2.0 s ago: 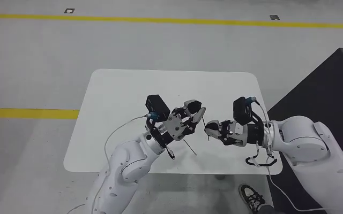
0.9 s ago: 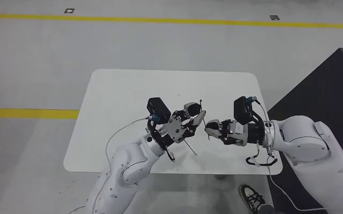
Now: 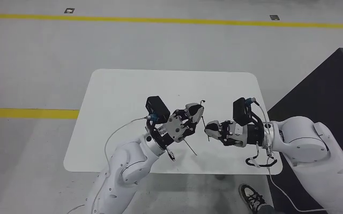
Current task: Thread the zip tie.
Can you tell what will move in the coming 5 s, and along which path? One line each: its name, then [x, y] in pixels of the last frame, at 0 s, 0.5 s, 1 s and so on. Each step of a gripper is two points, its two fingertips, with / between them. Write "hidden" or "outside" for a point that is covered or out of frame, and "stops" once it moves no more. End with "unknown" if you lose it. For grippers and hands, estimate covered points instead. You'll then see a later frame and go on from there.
black zip tie with bent head: [202, 110] [190, 100] [186, 100] [192, 104] [193, 104] [185, 97] [186, 98] [185, 98] [180, 96] [192, 108] [195, 110]
black zip tie: [206, 129] [215, 147] [241, 147] [248, 125] [247, 118] [246, 106] [230, 118] [216, 136] [214, 140] [206, 146] [205, 142]
robot's left gripper: [203, 106]/[204, 107] [192, 99]/[192, 99] [189, 99]/[189, 99] [193, 105]/[194, 106] [198, 107]/[198, 107] [186, 96]/[186, 96] [191, 98]/[191, 98] [194, 103]/[194, 103] [184, 97]/[184, 97] [199, 112]/[199, 112] [198, 110]/[199, 111]
robot's right gripper: [203, 132]/[203, 132] [212, 151]/[212, 151] [239, 150]/[238, 150] [254, 125]/[254, 126] [255, 118]/[255, 119] [253, 97]/[253, 98] [236, 108]/[236, 108] [217, 139]/[217, 139] [214, 141]/[213, 141] [202, 147]/[202, 147] [203, 145]/[203, 145]

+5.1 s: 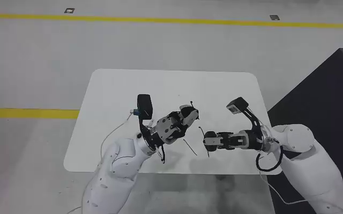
black zip tie with bent head: [195, 110] [199, 116] [203, 121] [205, 122] [204, 122] [204, 122] [204, 123] [203, 124] [202, 123] [200, 121] [188, 119]
black zip tie: [205, 141] [207, 143] [209, 145] stops
robot's left gripper: [198, 110]/[198, 110] [200, 115]/[200, 116] [204, 122]/[204, 123] [207, 121]/[207, 122] [206, 122]/[206, 122] [206, 123]/[206, 123] [206, 124]/[206, 124] [206, 124]/[206, 124] [206, 125]/[206, 126] [203, 124]/[203, 125] [179, 110]/[179, 111]
robot's right gripper: [202, 142]/[202, 142] [207, 151]/[207, 151] stops

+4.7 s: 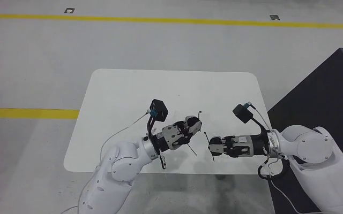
black zip tie with bent head: [199, 121] [181, 118] [162, 120] [153, 140] stops
robot's left gripper: [201, 122]/[202, 122] [167, 114]/[168, 114] [159, 118]/[160, 119] [151, 142]/[151, 142] [150, 137]/[154, 143] [145, 117]/[157, 133] [134, 114]/[156, 138] [144, 135]/[172, 138] [128, 135]/[155, 126] [134, 140]/[159, 126] [140, 149]/[157, 125]

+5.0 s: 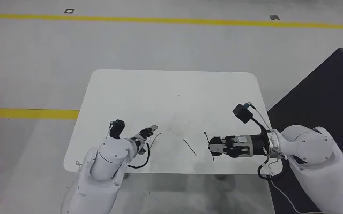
robot's left gripper: [140, 149]/[157, 125] [154, 162]/[169, 137] [159, 159]/[158, 127] [171, 167]/[166, 132] [180, 167]/[160, 134] [187, 172]/[168, 137] [182, 147]/[153, 130] [180, 150]/[153, 132] [176, 142]/[151, 125] [179, 142]/[156, 127] [174, 140]/[150, 128]

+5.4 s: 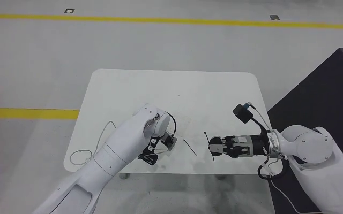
robot's left gripper: [175, 147]/[150, 132] [175, 147]/[150, 132] [176, 147]/[150, 132] [173, 146]/[148, 136] [166, 143]/[151, 138] [164, 142]/[149, 136] [162, 142]/[148, 136] [162, 142]/[150, 137] [166, 141]/[155, 135] [163, 142]/[151, 136] [162, 141]/[151, 137]

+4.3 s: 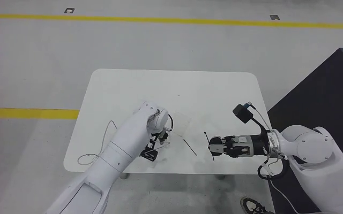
black zip tie with bent head: [154, 140] [154, 140] [154, 140] [154, 140] [154, 140] [154, 140] [156, 140] [158, 138] [161, 134] [156, 116] [150, 101]
robot's left gripper: [165, 140]/[153, 135] [163, 142]/[151, 137] [162, 142]/[150, 137] [160, 141]/[151, 137] [159, 140]/[153, 137] [160, 142]/[151, 138] [156, 140]/[156, 140] [158, 138]/[158, 138] [163, 135]/[163, 135] [163, 128]/[162, 128] [152, 100]/[151, 100]

